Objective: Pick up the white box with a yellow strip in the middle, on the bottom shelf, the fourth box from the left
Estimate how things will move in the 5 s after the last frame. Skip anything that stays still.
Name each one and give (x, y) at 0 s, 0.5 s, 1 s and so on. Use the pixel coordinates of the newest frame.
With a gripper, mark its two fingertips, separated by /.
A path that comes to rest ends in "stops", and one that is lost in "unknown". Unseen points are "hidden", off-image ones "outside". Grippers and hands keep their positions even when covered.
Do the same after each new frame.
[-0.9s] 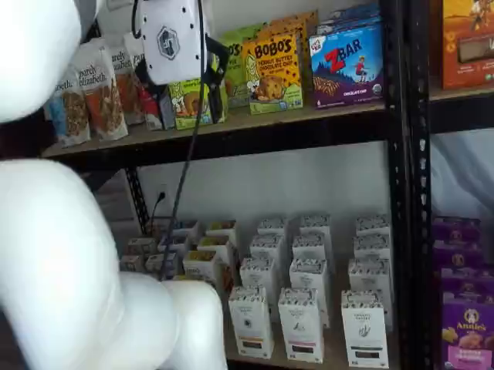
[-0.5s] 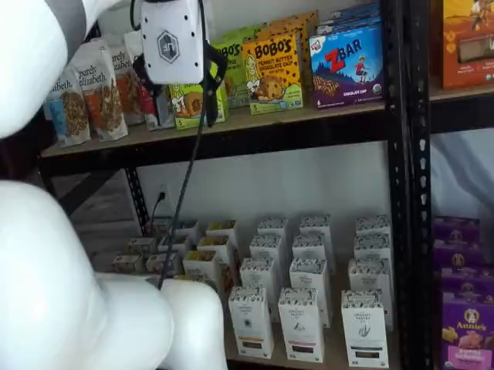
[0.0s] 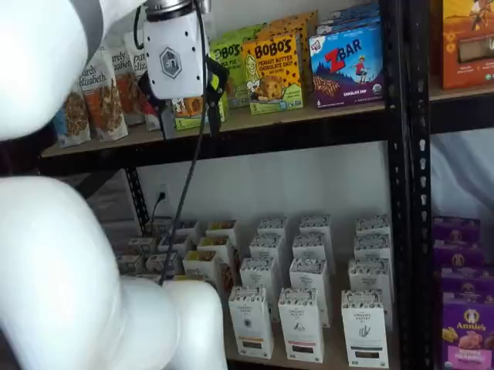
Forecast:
gripper: (170, 130)/(213, 128) (180, 154)/(221, 151) (185, 182)/(223, 178) (182, 210)/(217, 207) (190, 220)/(223, 218) (198, 229)/(230, 226) (200, 242)/(230, 240) (208, 255)/(238, 253) (216, 266)/(246, 265) (221, 274)/(249, 274) (227, 274)/(254, 273)

